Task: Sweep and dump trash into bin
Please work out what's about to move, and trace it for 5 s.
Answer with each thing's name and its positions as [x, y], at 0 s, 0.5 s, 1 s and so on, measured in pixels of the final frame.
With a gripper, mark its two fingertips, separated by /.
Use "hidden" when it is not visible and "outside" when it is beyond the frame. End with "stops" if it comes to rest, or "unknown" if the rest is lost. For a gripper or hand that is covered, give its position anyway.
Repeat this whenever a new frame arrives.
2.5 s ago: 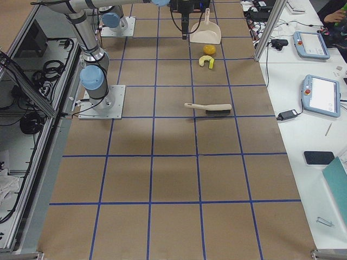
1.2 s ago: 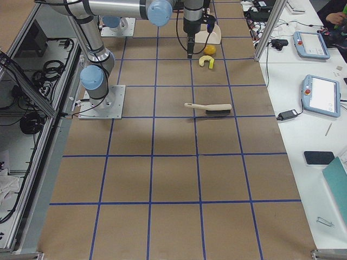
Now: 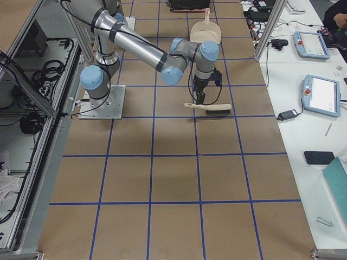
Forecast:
cream hand brush with black bristles: [211, 108] [211, 108] [211, 108] [211, 108] [211, 108] [212, 107] [215, 102] [217, 96] [215, 82] [211, 76] [207, 69]
robot's left gripper: outside outside outside [211, 3]/[200, 3] [211, 6]/[200, 5] [212, 9]/[201, 8] [212, 9]/[202, 9] [212, 10]/[202, 10] [213, 12]/[202, 12] [213, 14]/[203, 13] [212, 15]/[203, 14]
robot's right gripper: [195, 91]/[197, 104] [194, 97]/[196, 110] [191, 100]/[192, 112] [191, 101]/[192, 111] [192, 103]/[192, 110] [192, 104]/[192, 109] [193, 104]/[194, 107] [198, 94]/[198, 97] [197, 78]/[197, 81] [194, 68]/[193, 71] [190, 63]/[189, 66]

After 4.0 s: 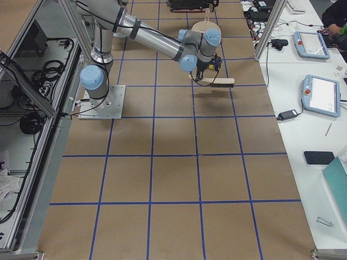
cream hand brush with black bristles: [215, 82] [211, 75] [207, 69] [204, 64] [205, 58] [207, 51] [207, 46] [207, 41] [207, 35] [207, 28] [207, 25]
round orange-yellow fruit: hidden hidden [209, 50] [209, 50] [211, 45] [213, 41] [214, 37] [214, 34] stops
curved pale yellow peel: hidden hidden [205, 60] [206, 59] [206, 53] [206, 47] [205, 41] [204, 36] [203, 34] stops
small yellow sponge: [211, 64] [211, 63] [211, 63] [212, 60] [212, 54] [213, 48] [211, 43] [210, 39] [208, 39] stops
robot's right gripper: [197, 78]/[197, 81] [193, 67]/[193, 70] [189, 63]/[189, 66] [186, 59]/[186, 62] [187, 53]/[187, 55] [189, 45]/[189, 47] [189, 39]/[189, 41] [190, 35]/[189, 38] [190, 30]/[189, 33] [190, 22]/[189, 25] [189, 14]/[187, 17]

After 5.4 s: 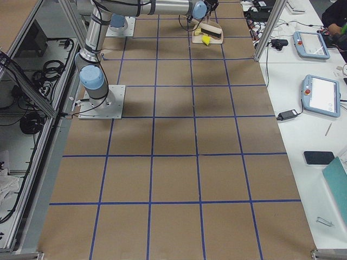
cream hand brush with black bristles: [207, 29] [209, 38] [210, 45] [210, 50] [210, 53] [207, 49] [204, 45] [203, 41] [203, 36] [203, 30] [202, 24]
robot's right gripper: [191, 19]/[189, 22] [193, 31]/[192, 34] [192, 40]/[191, 42] [194, 47]/[193, 49] [194, 48]/[193, 50] [190, 44]/[189, 46] [188, 40]/[187, 42] [187, 35]/[185, 37] [188, 28]/[186, 31] [188, 20]/[186, 23] [187, 12]/[185, 15]

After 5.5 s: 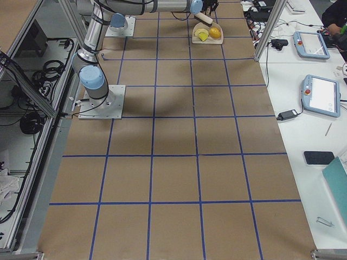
cream hand brush with black bristles: [202, 17] [203, 22] [204, 28] [209, 49] [213, 69] [214, 82] [214, 93] [214, 104] [214, 106] stops
robot's left gripper: [210, 16]/[206, 16] [210, 16]/[206, 16] [209, 11]/[205, 11] [202, 0]/[198, 0] outside outside outside outside outside outside outside
robot's right gripper: [186, 5]/[184, 8] [188, 8]/[186, 11] [188, 19]/[186, 21] [192, 37]/[191, 40] [194, 64]/[193, 67] [194, 88]/[194, 92] [194, 100]/[194, 103] [193, 101]/[193, 105] [194, 103]/[194, 107] stops

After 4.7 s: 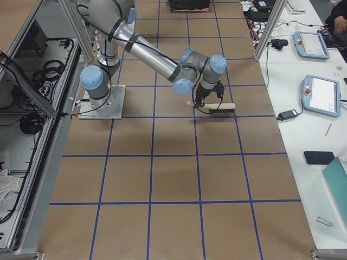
cream hand brush with black bristles: [215, 107] [212, 108] [209, 109] stops
robot's left gripper: outside outside outside outside outside outside outside outside outside outside [208, 3]/[204, 3]
robot's right gripper: [195, 104]/[195, 108] [196, 104]/[196, 109] [198, 101]/[198, 110] [204, 94]/[205, 106] [204, 74]/[204, 86] [200, 50]/[199, 60] [196, 43]/[195, 53] [195, 36]/[194, 47] [193, 37]/[193, 48] [191, 38]/[190, 49] [191, 38]/[190, 49]

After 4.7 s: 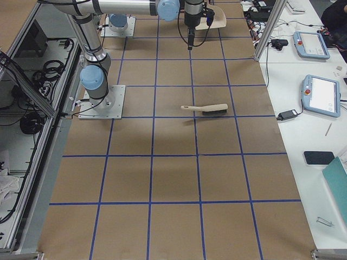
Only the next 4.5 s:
beige dustpan: [210, 16] [211, 20] [211, 24] [210, 29] [209, 31] stops
robot's left gripper: [208, 0]/[204, 0] [209, 4]/[205, 5] [210, 8]/[206, 8] [212, 12]/[207, 12] [210, 15]/[206, 15] [216, 10]/[204, 11] outside outside outside outside

